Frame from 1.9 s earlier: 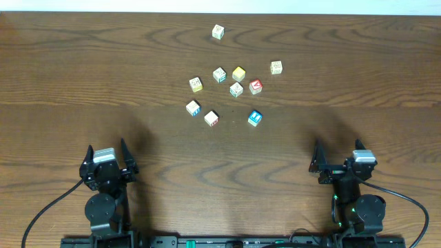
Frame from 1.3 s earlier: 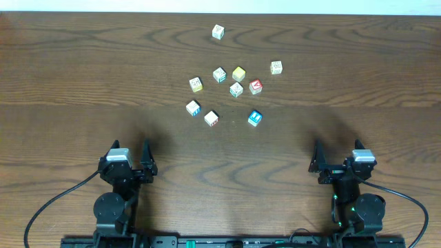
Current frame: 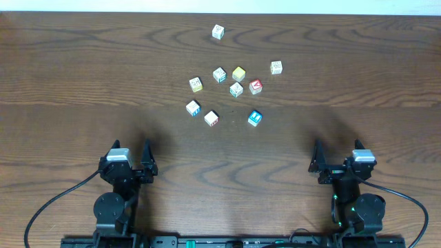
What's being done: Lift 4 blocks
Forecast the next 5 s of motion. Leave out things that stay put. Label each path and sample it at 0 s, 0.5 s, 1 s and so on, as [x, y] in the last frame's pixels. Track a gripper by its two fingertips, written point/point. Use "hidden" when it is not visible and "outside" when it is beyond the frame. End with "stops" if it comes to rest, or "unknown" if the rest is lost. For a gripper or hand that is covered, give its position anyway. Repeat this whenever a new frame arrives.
robot's right gripper: [317, 141]/[354, 140] [317, 141]/[354, 140] [317, 141]/[354, 140] [317, 141]/[354, 140] [316, 141]/[352, 140] [315, 140]/[347, 141] [313, 140]/[344, 141] [312, 139]/[343, 136] [303, 137]/[334, 132] [287, 100]/[314, 93] [290, 100]/[318, 101]

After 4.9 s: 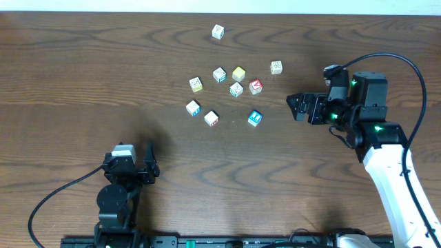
robot's right gripper: [288, 99]/[317, 99] [290, 101]/[320, 99] [291, 90]/[322, 86] [281, 79]/[311, 71] [268, 73]/[297, 64] [268, 74]/[298, 67] [265, 68]/[294, 61] [265, 66]/[295, 59] [266, 56]/[296, 52] [262, 71]/[290, 67] [259, 63]/[287, 60]

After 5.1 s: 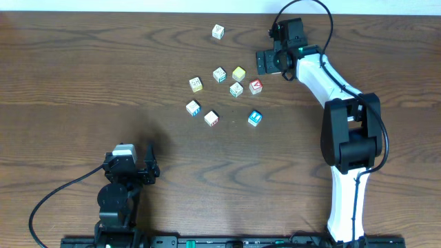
robot's right gripper: [259, 62]/[287, 58] [266, 69]/[288, 67] [268, 65]/[286, 63] [269, 64]/[285, 63] [270, 66]/[285, 65] [270, 67]/[285, 65] [271, 63]/[285, 61] [273, 66]/[285, 64] [273, 69]/[282, 68] [269, 68]/[281, 67] [270, 66]/[283, 65]

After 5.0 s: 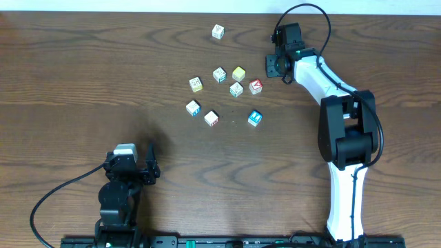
white patterned block: hidden [276, 68] hidden hidden hidden [287, 77] hidden hidden hidden hidden hidden
robot's right gripper: [270, 66]/[283, 65] [271, 60]/[284, 59] [272, 64]/[284, 62] [275, 65]/[282, 64] [281, 60]/[288, 60] [290, 71]/[298, 71] [253, 122]/[261, 121] [254, 128]/[261, 128] [251, 131]/[259, 131] [249, 133]/[259, 134] [246, 133]/[262, 134]

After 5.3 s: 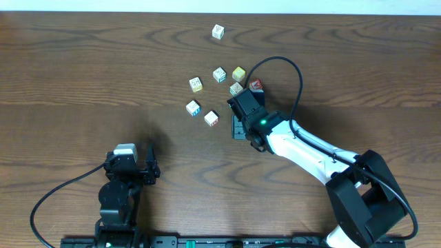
white patterned block: hidden [254, 134] [254, 134] [254, 134] [254, 134] [254, 134] [249, 135] [245, 136] stops
robot's right gripper: [237, 124]/[258, 124] [251, 115]/[269, 113] [245, 114]/[267, 109] [246, 122]/[261, 117] [251, 117]/[261, 113] [261, 117]/[267, 115] [260, 123]/[265, 123] [252, 126]/[270, 123] [258, 124]/[265, 123] [257, 124]/[264, 123] [253, 125]/[260, 125]

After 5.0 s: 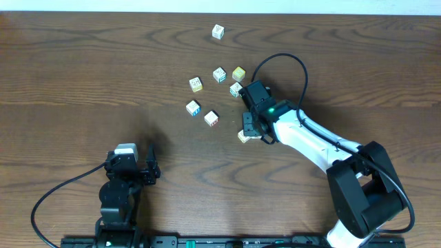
robot's right gripper: [253, 125]/[260, 125] [249, 127]/[256, 127] [245, 128]/[259, 127] [247, 119]/[259, 119] [221, 115]/[241, 106] [210, 125]/[229, 111] [202, 134]/[218, 119] [208, 124]/[220, 114] [205, 122]/[214, 113] [203, 121]/[212, 112] [207, 120]/[212, 115]

